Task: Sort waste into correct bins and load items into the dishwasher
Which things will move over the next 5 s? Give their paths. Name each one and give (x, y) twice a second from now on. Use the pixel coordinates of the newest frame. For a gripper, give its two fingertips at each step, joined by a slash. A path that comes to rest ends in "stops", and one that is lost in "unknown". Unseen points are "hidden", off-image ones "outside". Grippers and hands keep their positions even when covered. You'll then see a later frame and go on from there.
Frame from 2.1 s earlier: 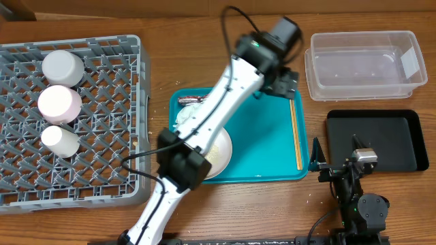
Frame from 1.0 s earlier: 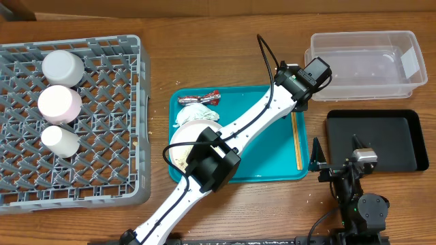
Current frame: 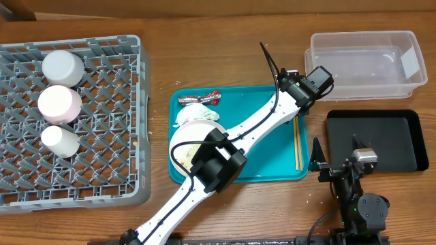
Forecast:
robot's left gripper: (279, 106)/(291, 106) (276, 111)/(288, 111) (284, 118)/(296, 118) (280, 121)/(292, 122) (284, 118)/(296, 119) (286, 118)/(298, 119) (287, 119)/(298, 121) (286, 120)/(298, 121) (287, 120)/(298, 121) (285, 122)/(295, 123) (284, 123)/(293, 124)

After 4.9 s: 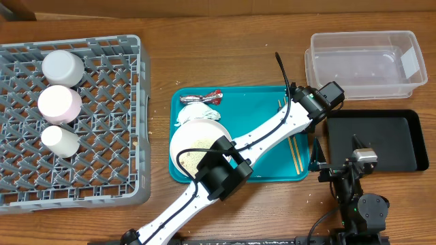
wooden chopstick: (289, 137) (289, 137) (289, 137) (289, 137) (279, 131) (255, 117) (213, 93) (161, 81) (123, 81) (121, 83) hidden
robot's left gripper: (284, 123)/(293, 124) (282, 123)/(291, 124) (271, 116)/(281, 116) (276, 117)/(286, 117) (282, 123)/(290, 123) (267, 121)/(267, 121) (213, 65)/(213, 65) (154, 48)/(154, 48) (121, 59)/(121, 59) (122, 63)/(122, 63) (110, 70)/(143, 68)

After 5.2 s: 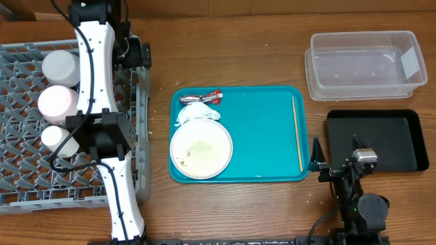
wooden chopstick: (297, 134) (297, 134) (297, 134) (297, 134) (297, 134) (297, 134) (297, 134) (295, 134) (292, 135) (286, 131) (269, 123)
robot's left gripper: (117, 71)/(150, 67) (191, 51)/(209, 38) (266, 83)/(298, 83) (279, 95)/(303, 95) (278, 96)/(301, 96) (275, 105)/(297, 105) (276, 109)/(296, 109) (273, 109)/(290, 111) (277, 112)/(288, 113) (282, 115)/(285, 115) (271, 108)/(271, 108)

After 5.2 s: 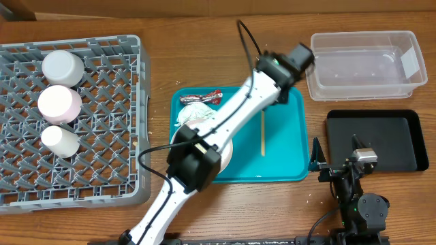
wooden chopstick: (263, 119) (213, 106) (163, 93) (114, 80) (121, 81) (121, 82) hidden hidden hidden hidden hidden
robot's left gripper: (258, 94)/(258, 94) (180, 64)/(180, 64) (127, 62)/(127, 62) (119, 65)/(119, 65) (127, 60)/(127, 60) (122, 58)/(122, 58) (122, 58)/(122, 58) (124, 58)/(124, 58) (118, 60)/(130, 60) (132, 61)/(145, 59) (202, 65)/(226, 66)

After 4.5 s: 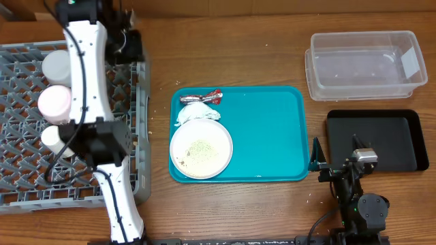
robot's left gripper: (132, 61)/(145, 59) (202, 65)/(226, 66) (229, 106)/(264, 117) (233, 113)/(268, 118) (219, 108)/(247, 106) (144, 92)/(184, 78) (79, 117)/(108, 88) (69, 121)/(95, 90) stops
robot's right gripper: (316, 139)/(353, 136) (316, 139)/(353, 136) (316, 139)/(353, 136) (316, 139)/(353, 136) (316, 139)/(353, 136) (316, 139)/(353, 136) (309, 140)/(342, 134) (329, 163)/(351, 133) (289, 80)/(313, 63) (198, 97)/(224, 80) (194, 111)/(215, 105)

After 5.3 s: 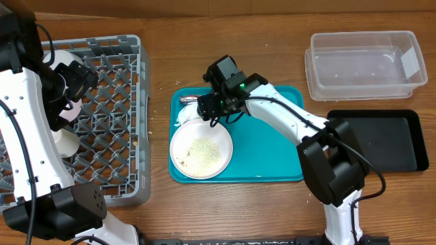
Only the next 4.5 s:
crumpled white napkin: (197, 113) (197, 113) (196, 114) (205, 96) (261, 65) (333, 69) (347, 69) stops
robot's right gripper: (200, 112)/(219, 108) (200, 116)/(216, 112) (208, 117)/(209, 117) (217, 97)/(217, 97) (285, 55)/(285, 56) (348, 31)/(377, 49) (241, 61)/(268, 60) (194, 109)/(211, 86) (208, 94)/(208, 94) (280, 39)/(280, 39)

